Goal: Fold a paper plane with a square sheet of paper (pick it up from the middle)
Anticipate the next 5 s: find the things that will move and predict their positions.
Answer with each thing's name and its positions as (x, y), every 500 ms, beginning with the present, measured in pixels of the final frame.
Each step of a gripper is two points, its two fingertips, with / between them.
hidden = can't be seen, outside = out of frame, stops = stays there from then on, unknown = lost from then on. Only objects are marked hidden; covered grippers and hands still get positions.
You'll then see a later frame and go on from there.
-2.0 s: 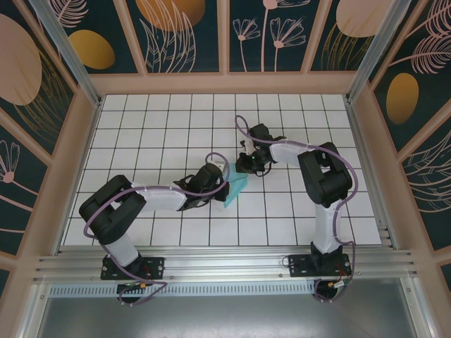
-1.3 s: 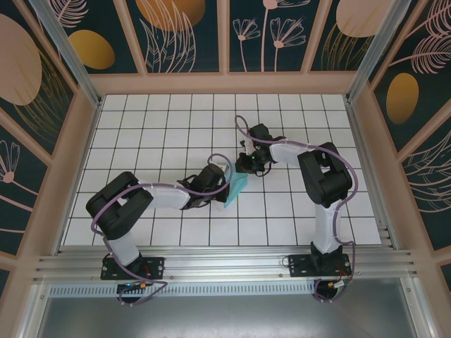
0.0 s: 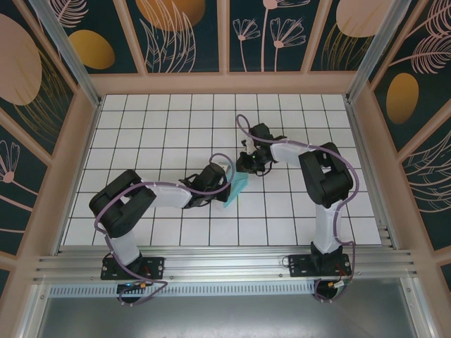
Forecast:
robot's right gripper: (238, 170)/(240, 171) (238, 171)/(240, 172) (238, 171)/(240, 172) (241, 165)/(242, 166) (244, 182)/(244, 182) (239, 187)/(239, 187) (241, 188)/(241, 188) (240, 186)/(240, 186) (243, 183)/(243, 183) stops

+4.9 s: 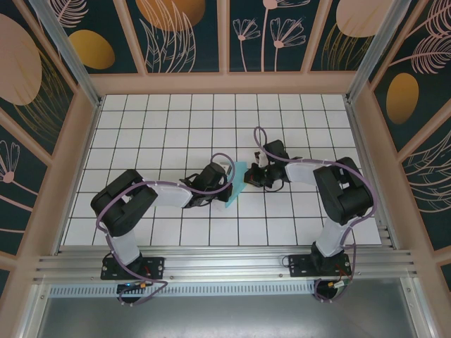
robot's right gripper: (244, 181)/(245, 181) (246, 177)/(246, 177) (241, 189)/(241, 189) (237, 190)/(237, 190) (236, 192)/(237, 193) (235, 195)/(235, 195) (234, 195)/(235, 195) (232, 198)/(232, 198) (231, 201)/(231, 201) (228, 202)/(228, 202) (228, 204)/(228, 204)

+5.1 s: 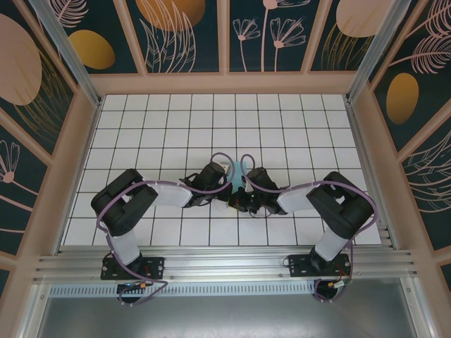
robot's left gripper: (230, 189)/(230, 189) (230, 189)/(230, 189) (230, 189)/(230, 189) (229, 189)/(230, 189) (229, 189)/(230, 189) (229, 189)/(230, 189) (219, 183)/(228, 185) (230, 182)/(231, 183) (228, 188)/(229, 188) stops
robot's right gripper: (228, 204)/(228, 204) (228, 204)/(228, 204) (228, 204)/(228, 204) (243, 186)/(243, 186) (241, 186)/(241, 186) (245, 181)/(246, 182) (245, 182)/(246, 182) (245, 182)/(245, 182) (245, 181)/(246, 181) (240, 181)/(240, 181) (244, 174)/(247, 175)

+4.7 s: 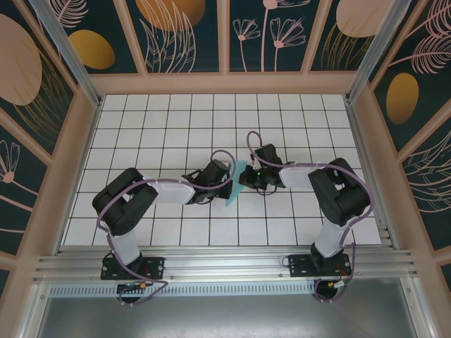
robot's left gripper: (228, 188)/(229, 188) (226, 184)/(227, 184) (225, 183)/(226, 183) (223, 184)/(224, 184) (223, 185)/(224, 185) (223, 179)/(226, 179) (229, 182)/(230, 182) (226, 189)/(226, 189) (224, 189)/(225, 189) (222, 188)/(229, 189) (225, 193)/(234, 195)
robot's right gripper: (241, 182)/(241, 182) (245, 176)/(251, 179) (241, 180)/(248, 184) (241, 180)/(248, 184) (238, 179)/(245, 184) (242, 181)/(249, 186) (239, 179)/(246, 184) (236, 179)/(243, 183) (234, 183)/(238, 185) (236, 183)/(236, 183) (236, 180)/(236, 180)

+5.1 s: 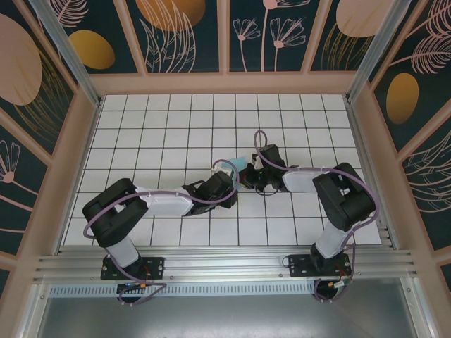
robot's left gripper: (225, 191)/(234, 194) (224, 191)/(233, 194) (223, 191)/(231, 193) (225, 191)/(228, 192) (223, 194)/(225, 195) (218, 194)/(225, 195) (220, 192)/(222, 192) (220, 192)/(222, 192) (213, 190)/(223, 193) (212, 190)/(222, 193) (213, 192)/(219, 194)
robot's right gripper: (236, 180)/(236, 180) (236, 180)/(236, 181) (236, 180)/(237, 180) (235, 178)/(237, 179) (235, 174)/(237, 175) (235, 174)/(235, 174) (231, 172)/(237, 176) (225, 173)/(229, 175) stops

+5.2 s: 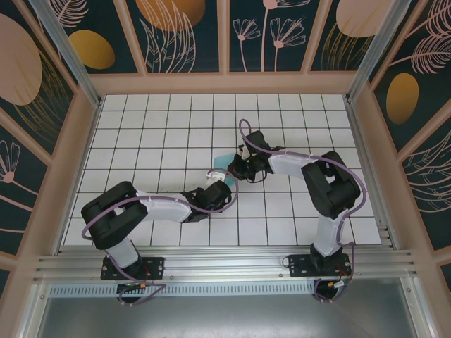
folded light blue paper: (225, 174) (225, 174) (229, 180) (233, 186) (231, 187) (228, 188) (228, 188) (227, 188) (227, 189) (225, 189) (223, 188)
robot's left gripper: (213, 192)/(218, 193) (216, 192)/(216, 192) (219, 199)/(220, 199) (221, 205)/(222, 205) (218, 206)/(218, 206) (217, 206)/(218, 206) (216, 205)/(220, 205) (215, 201)/(219, 201) (217, 199)/(220, 199) (215, 203)/(215, 203) (213, 202)/(213, 202)
robot's right gripper: (228, 175)/(228, 175) (227, 173)/(229, 175) (234, 165)/(242, 169) (238, 173)/(244, 176) (234, 180)/(237, 181) (223, 185)/(226, 185) (221, 185)/(223, 185) (221, 186)/(223, 187) (220, 185)/(222, 186) (218, 184)/(221, 185) (216, 184)/(219, 185)

